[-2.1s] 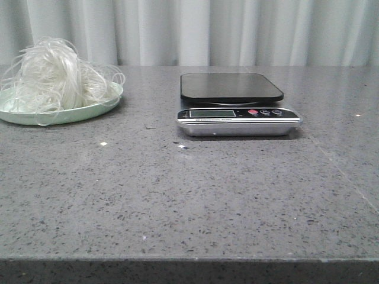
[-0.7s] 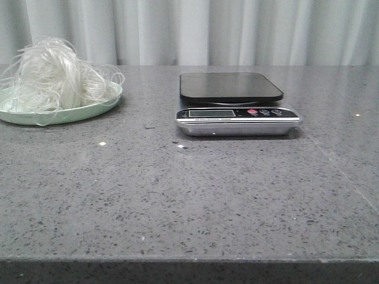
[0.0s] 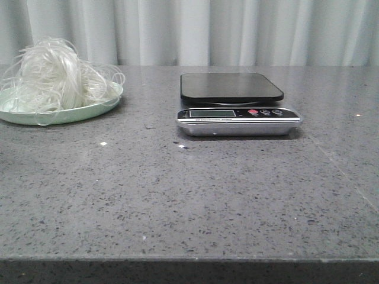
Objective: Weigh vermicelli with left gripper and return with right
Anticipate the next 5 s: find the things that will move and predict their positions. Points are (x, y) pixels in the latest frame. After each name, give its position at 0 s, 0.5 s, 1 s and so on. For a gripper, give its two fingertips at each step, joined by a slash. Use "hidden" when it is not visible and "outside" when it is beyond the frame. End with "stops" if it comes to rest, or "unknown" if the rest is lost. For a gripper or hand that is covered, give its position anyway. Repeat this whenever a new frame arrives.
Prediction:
white vermicelli bundle: (60, 82) (60, 82) (61, 84) (63, 84) (63, 81) hidden (228, 31) (229, 58) (229, 61) (229, 60) (229, 58)
left gripper: outside (9, 31)/(66, 34) (24, 55)/(76, 58) (46, 77)/(82, 80) (56, 73)/(73, 76) outside (224, 2)/(238, 2) (227, 37)/(243, 39) (213, 43)/(249, 46) outside outside

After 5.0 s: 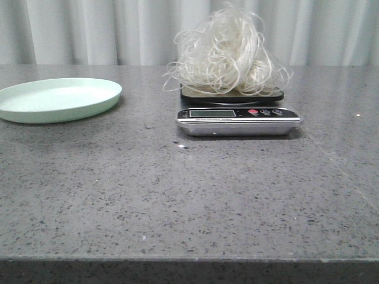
white vermicelli bundle: (229, 58) (229, 58) (229, 58) (229, 58) (229, 58) (229, 58) (229, 59) (230, 59) hidden hidden (59, 70)
right gripper: outside outside outside outside outside (221, 13)/(270, 17) (222, 32)/(263, 33) (224, 51)/(255, 49) outside outside (46, 57)/(72, 53)

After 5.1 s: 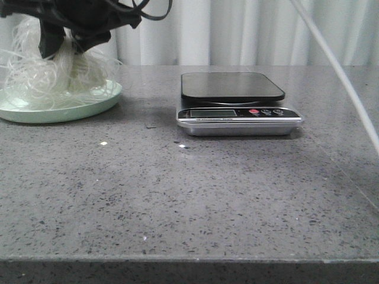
white vermicelli bundle: (59, 70) (59, 74) (60, 78) stops
right gripper: (46, 57)/(72, 53) (41, 54)/(74, 51) (35, 51)/(76, 50) (40, 19)/(85, 20) outside outside outside outside outside outside outside

